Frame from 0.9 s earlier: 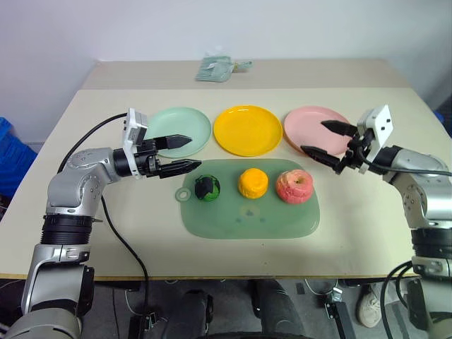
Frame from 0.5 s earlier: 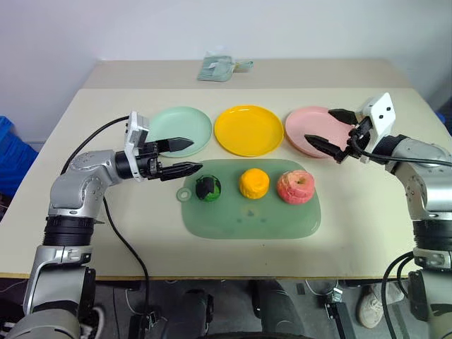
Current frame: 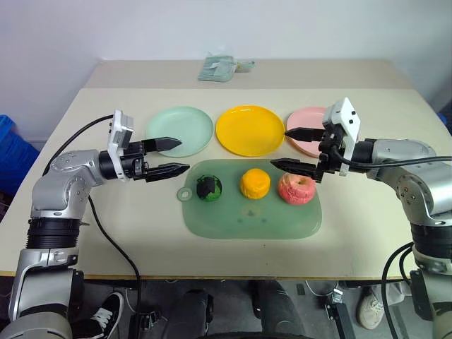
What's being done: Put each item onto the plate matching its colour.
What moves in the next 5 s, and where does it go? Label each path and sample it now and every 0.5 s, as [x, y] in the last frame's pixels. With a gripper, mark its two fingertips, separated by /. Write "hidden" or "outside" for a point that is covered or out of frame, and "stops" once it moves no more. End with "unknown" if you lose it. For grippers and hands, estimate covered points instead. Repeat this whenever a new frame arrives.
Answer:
green and black toy vegetable: [208, 188] [208, 188] [209, 180] [210, 172] [208, 150] [169, 113] [165, 128] [168, 127] [169, 127] [166, 127] [163, 127]
yellow toy corn piece: [254, 183] [254, 183] [254, 183] [254, 183] [254, 183] [254, 183] [254, 183] [253, 183] [250, 184] [237, 157] [223, 131]
left gripper: [182, 143]/[190, 166] [204, 160]/[214, 188] [209, 158]/[219, 184] [213, 156]/[224, 180] [211, 139]/[225, 159] [174, 106]/[187, 109] [184, 106]/[203, 124] [192, 139]/[202, 167] [198, 165]/[201, 199] [191, 149]/[202, 180] [184, 133]/[202, 160]
right gripper: [284, 133]/[270, 162] [272, 144]/[262, 177] [274, 137]/[262, 170] [276, 130]/[261, 163] [275, 114]/[256, 145] [260, 102]/[235, 126] [263, 131]/[246, 161] [257, 151]/[244, 178] [249, 167]/[240, 189] [251, 130]/[236, 147] [254, 93]/[232, 105]

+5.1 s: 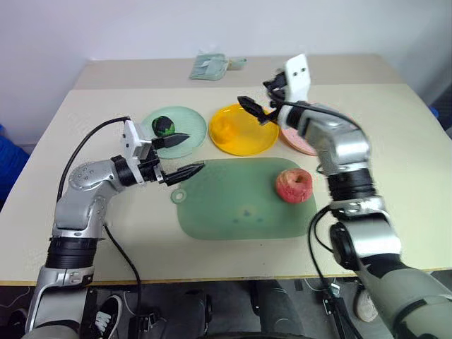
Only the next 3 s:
yellow toy corn piece: [224, 130] [235, 131] [240, 131] stops
pink-red apple: [295, 186] [296, 186] [299, 186] [304, 174] [326, 111] [318, 115] [311, 118]
left gripper: [190, 136]/[206, 164] [210, 160]/[215, 194] [213, 163]/[216, 198] [212, 159]/[217, 194] [208, 139]/[220, 170] [203, 143]/[215, 174] [199, 148]/[210, 177]
right gripper: [263, 83]/[237, 97] [293, 149]/[281, 173] [302, 169]/[290, 195] [309, 159]/[296, 182] [332, 101]/[314, 116] [308, 120]/[294, 145] [292, 142]/[279, 174]

